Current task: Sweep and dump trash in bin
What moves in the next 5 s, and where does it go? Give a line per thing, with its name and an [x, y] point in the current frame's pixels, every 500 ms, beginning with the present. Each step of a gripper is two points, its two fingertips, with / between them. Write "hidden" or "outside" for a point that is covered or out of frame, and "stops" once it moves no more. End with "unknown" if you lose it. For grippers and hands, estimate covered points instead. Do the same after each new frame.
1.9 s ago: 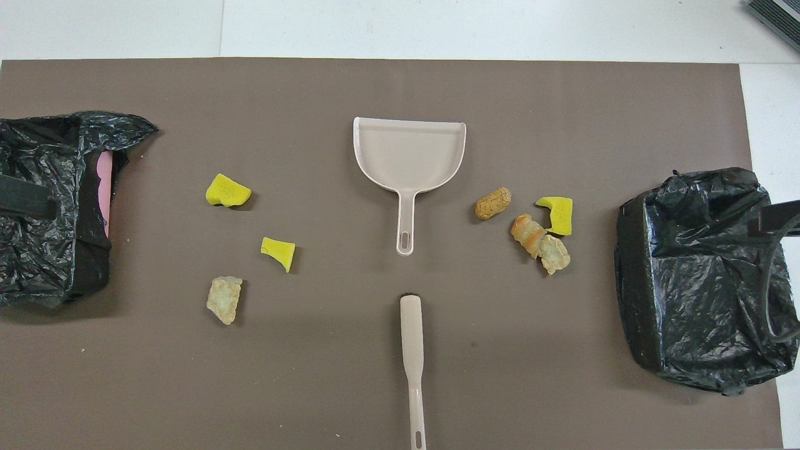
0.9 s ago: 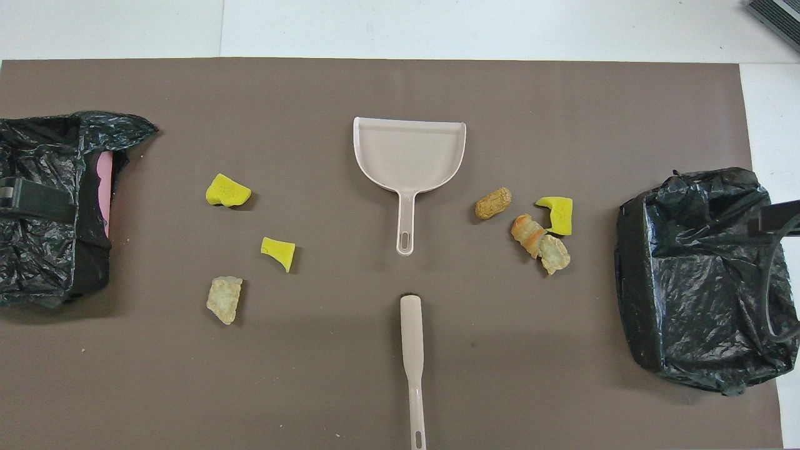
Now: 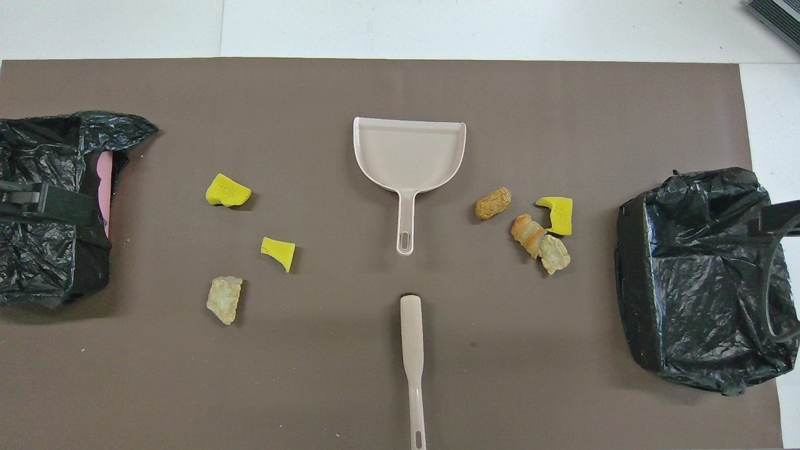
robot's left gripper: [88, 217]/[8, 215] [96, 222]/[16, 218] [150, 242]/[75, 236] [236, 278]/[168, 271] [327, 309]/[265, 305] [377, 347]/[320, 344] [427, 372]/[374, 370] [443, 385]/[393, 383] [447, 398]/[399, 396] [435, 401]/[396, 400] [416, 406]/[403, 406]
robot's right gripper: outside/[755, 228] outside/[755, 228] outside/[755, 228] outside/[755, 228] outside/[755, 228] outside/[755, 228] outside/[755, 228] outside/[753, 255] outside/[728, 251] [722, 223]/[657, 224] [628, 205]/[569, 204]

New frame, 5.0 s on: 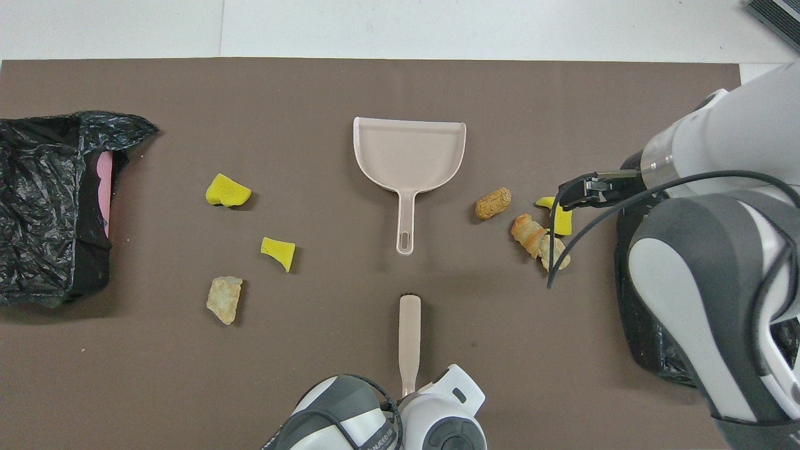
beige dustpan: [409, 164] [409, 164] [409, 164] [409, 164] [409, 164] [409, 164] [411, 158] [411, 162] [408, 199] [391, 231] [376, 245]
beige hand brush: [409, 369] [355, 340] [271, 336] [214, 348] [203, 357] [221, 344] [252, 305] [258, 288] [229, 267] [185, 231] [183, 221]
small yellow sponge wedge: [279, 252] [279, 252] [279, 252] [279, 252] [279, 252] [279, 252] [289, 243] [303, 239] stops
large bread piece: [225, 299] [225, 299] hidden [225, 299] [225, 299] [230, 295] [262, 260] [277, 249] stops
robot's left gripper: [416, 406]/[403, 406] [369, 382]/[356, 384] [278, 361]/[264, 365] [230, 377]/[216, 383] [217, 389]/[203, 396] [246, 370]/[233, 378] [277, 328]/[266, 335] [277, 316]/[263, 320] [242, 303]/[227, 305] [185, 262]/[170, 263] [180, 249]/[166, 248]
robot's right gripper: [628, 205]/[569, 204] [551, 200]/[495, 192] [475, 197]/[425, 191] [442, 211]/[394, 206] [434, 220]/[387, 217] [431, 223]/[397, 223] [430, 213]/[415, 214] [462, 201]/[450, 210] [479, 223]/[472, 236] [463, 243]/[459, 258] [443, 255]/[439, 270]

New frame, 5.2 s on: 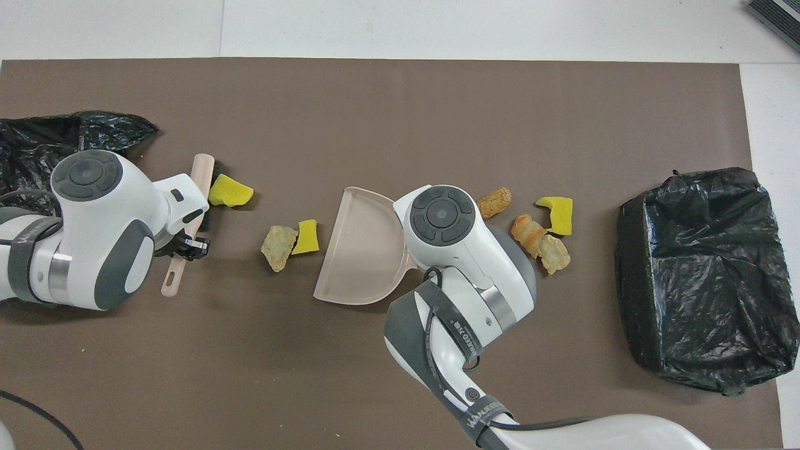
beige dustpan: [371, 249] [360, 255] [360, 255] [363, 252] [386, 234] [454, 194] [542, 181] [635, 186] [729, 220] [744, 276] [756, 297]
beige hand brush: [190, 221] [263, 247] [308, 271] [304, 281] [289, 295] [321, 337] [347, 375] [361, 406] stops
yellow sponge chunk: [230, 191] [304, 213] [375, 239] [377, 236] [403, 220] [472, 182] [556, 169] [645, 171] [732, 198] [732, 248] [729, 271]
small yellow sponge wedge: [306, 238] [322, 244] [368, 272] [378, 273] [400, 257] [463, 223] [548, 212] [640, 216] [738, 243] [754, 290] [770, 309]
large bread piece: [279, 248] [294, 252] [334, 270] [342, 275] [356, 252] [414, 207] [497, 197] [589, 207] [688, 246] [710, 299] [725, 319]
robot's left gripper: [190, 254]/[177, 252] [257, 279]/[245, 276] [314, 313]/[302, 309] [300, 315]/[286, 312] [298, 326]/[283, 329] [328, 365]/[313, 368] [373, 437]/[359, 439] outside outside outside [388, 418]/[347, 421]
robot's right gripper: [440, 258]/[436, 273] [429, 267]/[424, 282] [430, 267]/[425, 282] [430, 267]/[425, 282] [454, 257]/[448, 272] [526, 229]/[517, 244] [619, 209]/[609, 226] [731, 209]/[723, 226] outside outside outside

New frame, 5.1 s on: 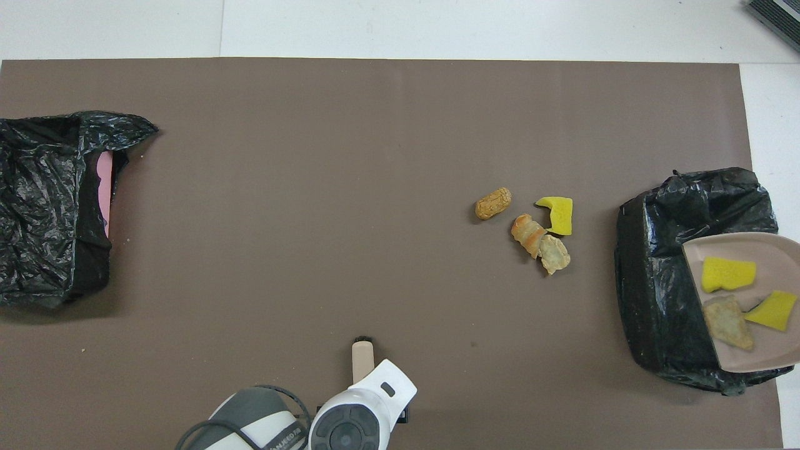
beige dustpan: [758, 299] [760, 295] [776, 304] [746, 317] [628, 311] [514, 257] [446, 187] [393, 168] [361, 168] stops
yellow sponge chunk: [729, 274] [697, 269] [692, 266] [700, 266] stops
small yellow sponge wedge: [772, 311] [707, 305] [710, 305] [712, 304] hidden [715, 302] stops
large bread piece: [728, 321] [678, 334] [678, 334] [678, 334] hidden hidden [678, 334] stops
robot's left gripper: [391, 409]/[345, 410] [374, 311]/[324, 310] [317, 221]/[260, 217] [179, 222]/[106, 211] [93, 210]/[13, 206] [83, 209]/[5, 196] [82, 225]/[4, 210] [79, 226]/[0, 212] stops
robot's right gripper: outside outside outside outside [739, 339]/[733, 363] [596, 307]/[584, 325] [487, 259]/[468, 266] [419, 232]/[401, 235] [369, 232]/[353, 233] [369, 227]/[344, 227] [375, 253]/[323, 257]

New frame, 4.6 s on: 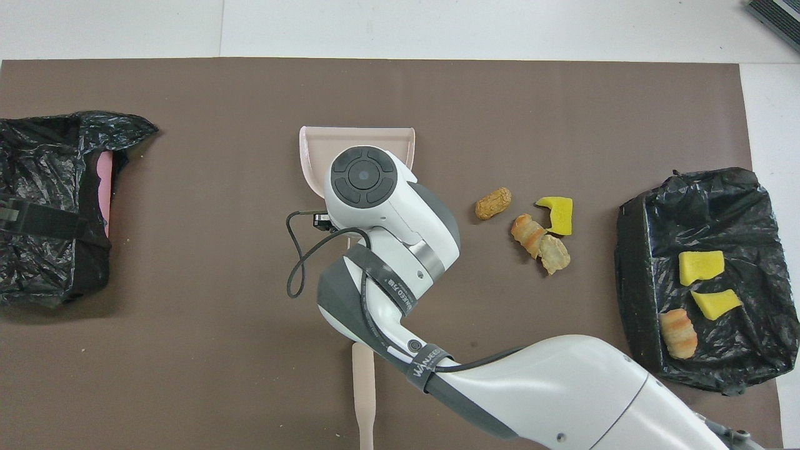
beige hand brush: [364, 410] [364, 410] [364, 410] [364, 410] [364, 410] [364, 410] [367, 407] [379, 394] [428, 345] [505, 290] [565, 254]
robot's left gripper: [77, 227]/outside [77, 228]/outside [80, 228]/[1, 213] [135, 220]/[61, 199] [266, 210]/[206, 189] [355, 219]/[303, 207] [370, 220]/[324, 213] [378, 228]/[333, 224] [380, 235]/[341, 231] [366, 234]/[350, 232] [347, 229]/[331, 225]
robot's right gripper: [370, 227]/[341, 227] [374, 264]/[321, 269] [380, 362]/[326, 374] [389, 436]/[340, 449] outside outside outside outside [449, 398]/[434, 401] [516, 339]/[501, 342] [586, 295]/[571, 299]

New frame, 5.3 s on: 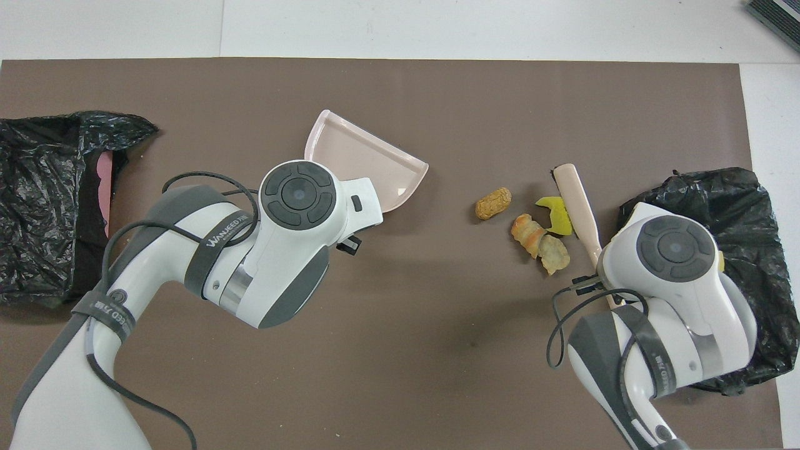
beige dustpan: [358, 169] [359, 195] [367, 223] [367, 239] [363, 246] [356, 249] [351, 256] [349, 265] [349, 271] [341, 269] [328, 265]
beige hand brush: [590, 234] [592, 239] [544, 251] [476, 262] [428, 266] [451, 277] [464, 301] [444, 320] [396, 309] [393, 303] [422, 312]
brown oval nugget: [492, 202] [492, 202] [487, 205] [439, 215] [398, 217] [382, 221] [379, 230] [378, 239] [369, 241] [354, 237] [340, 231]
yellow and green sponge piece: [558, 214] [556, 216] [513, 227] [454, 237] [400, 238] [364, 252] [350, 264] [346, 272] [337, 278] [325, 274] [310, 269]
orange-striped bread piece: [528, 234] [528, 234] [496, 247] [439, 256] [401, 269] [407, 288] [415, 299] [414, 304] [363, 305] [343, 302] [329, 296]
small pale bread piece: [554, 254] [554, 254] [523, 266] [462, 278] [412, 271] [403, 261] [402, 264] [399, 274] [367, 272] [353, 268] [339, 261]
robot's left gripper: [331, 237]/[315, 229] [308, 238]/[298, 225] [299, 247]/[296, 230] [296, 259]/[293, 242] [292, 265]/[290, 248] [288, 266]/[286, 249] [279, 270]/[278, 253] [273, 273]/[274, 257] [272, 277]/[273, 261] [266, 275]/[266, 259] [231, 259]/[232, 242]
robot's right gripper: [612, 277]/[597, 282] [629, 272]/[615, 276] [565, 288]/[552, 292] [494, 307]/[481, 310] [426, 317]/[413, 318] [458, 323]/[443, 325] [487, 353]/[473, 353] [452, 373]/[438, 373] [399, 360]/[386, 359] [385, 353]/[372, 352] [449, 386]/[433, 385]

